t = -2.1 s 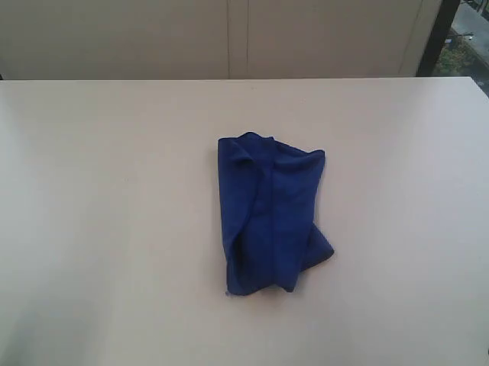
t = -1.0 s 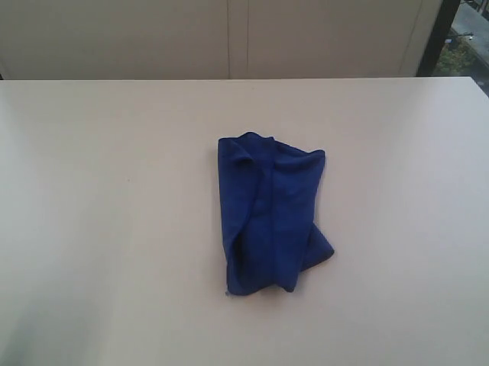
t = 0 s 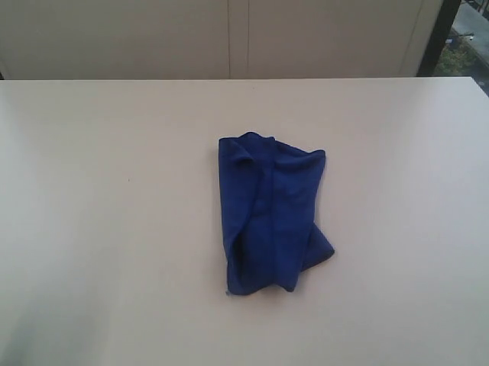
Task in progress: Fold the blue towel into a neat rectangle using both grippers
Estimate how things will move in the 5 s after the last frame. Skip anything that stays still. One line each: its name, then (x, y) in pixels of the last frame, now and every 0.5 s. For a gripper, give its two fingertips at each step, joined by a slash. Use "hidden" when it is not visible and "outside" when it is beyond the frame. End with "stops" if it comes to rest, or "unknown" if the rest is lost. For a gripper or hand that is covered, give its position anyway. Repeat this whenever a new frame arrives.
robot's right gripper: outside (360, 142)/(361, 142) (284, 124)/(298, 130) (271, 141)/(287, 146) (262, 140)/(276, 145) (268, 141)/(268, 141) (267, 131)/(268, 131) (279, 147)/(279, 147) (279, 159)/(280, 159) (279, 161)/(279, 161) (278, 167)/(278, 167)

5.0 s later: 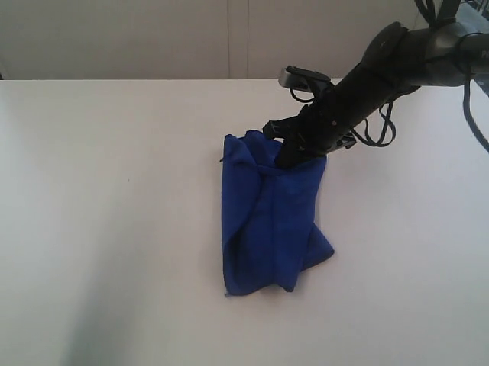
blue towel: (270, 213) (270, 213) (270, 213) (270, 213) (270, 213) (270, 213) (260, 196) (252, 194) (249, 228) (246, 257) (250, 259)
robot's left gripper: outside (55, 197)/(58, 196) (208, 150)/(209, 149) (221, 160)/(240, 148) (222, 166)/(238, 155) (234, 156)/(236, 155) (146, 122)/(148, 122) (15, 69)/(18, 69) outside outside (53, 141)/(56, 141)
robot's right gripper: (278, 167)/(278, 167) (267, 162)/(268, 162) (283, 155)/(283, 155) (285, 154)/(285, 154) (285, 152)/(286, 152) (285, 152)/(286, 152) (334, 105)/(334, 105) (440, 45)/(441, 45) outside outside (436, 119)/(437, 119)

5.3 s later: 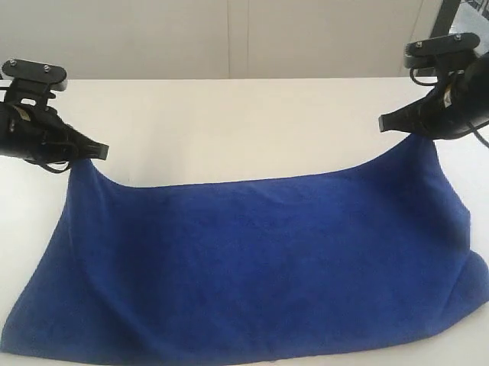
blue towel: (252, 261) (254, 237) (249, 226) (249, 225) (248, 225) (248, 225) (248, 225) (244, 226) stops
robot's left gripper: (78, 145)/(81, 145) (60, 147)/(63, 147) (64, 137)/(67, 137) (63, 142)/(82, 141) (49, 137)/(84, 137) (47, 170)/(62, 169) (67, 170)/(70, 170) (65, 189)/(67, 189) (56, 192)/(59, 192) (49, 174)/(52, 174) (47, 245)/(50, 245)
robot's right gripper: (426, 131)/(426, 131) (429, 126)/(430, 126) (425, 132)/(426, 132) (418, 122)/(431, 121) (428, 130)/(453, 129) (422, 133)/(422, 133) (409, 149)/(409, 149) (408, 153)/(409, 153) (411, 156)/(411, 156) (419, 130)/(419, 130) (435, 178)/(435, 178)

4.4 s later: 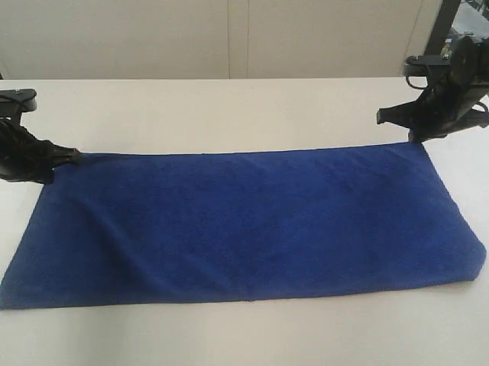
robot's left gripper: (51, 178)/(54, 177) (44, 224)/(48, 224) (48, 269)/(51, 269) (43, 274)/(45, 274) (38, 275)/(41, 275) (41, 267)/(44, 268) (75, 249)/(78, 249) (76, 246)/(79, 246) (77, 251)/(80, 251) stops
robot's right gripper: (414, 141)/(414, 141) (434, 156)/(434, 156) (434, 205)/(434, 205) (432, 213)/(432, 213) (432, 211)/(432, 211) (464, 204)/(464, 204) (460, 260)/(460, 260) outside (484, 279)/(484, 279) (446, 248)/(446, 248) (421, 234)/(444, 243)

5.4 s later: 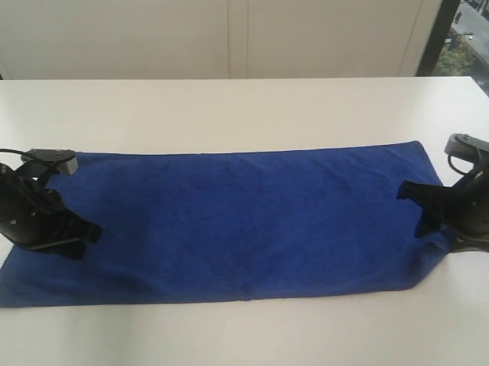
robot's left gripper: (79, 251)/(82, 251) (79, 251)/(82, 251) (79, 252)/(82, 252) (79, 251)/(82, 251) (79, 249)/(82, 249) (79, 249)/(82, 249) (79, 250)/(82, 250) (79, 250)/(82, 250) (79, 250)/(82, 250) (79, 250)/(82, 250) (74, 215)/(76, 215)
robot's right gripper: (416, 235)/(450, 251) (415, 236)/(450, 253) (390, 205)/(422, 223) (400, 166)/(433, 183) (445, 208)/(483, 228) (422, 216)/(454, 239) (435, 230)/(437, 231) (475, 245)/(476, 246) outside (485, 259)/outside (456, 242)/(464, 244)

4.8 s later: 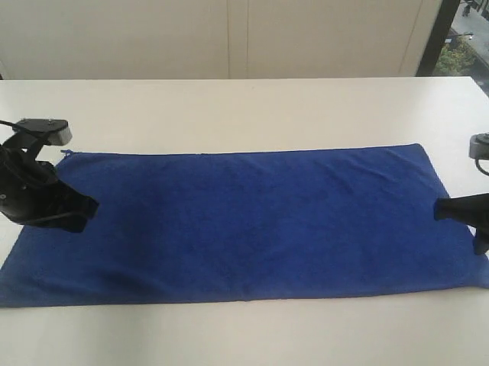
robot's left gripper: (79, 225)/(82, 225) (68, 221)/(71, 221) (68, 221)/(71, 221) (64, 206)/(67, 206) outside outside outside stops
robot's right gripper: (477, 252)/outside (463, 272)/(463, 272) (471, 282)/(471, 282) (477, 277)/(477, 277) (478, 233)/(479, 233) (464, 216)/(464, 216) (446, 193)/(446, 193) (428, 201)/(429, 201) (432, 200)/(460, 199) (430, 206)/(458, 205) (444, 207)/(445, 207)

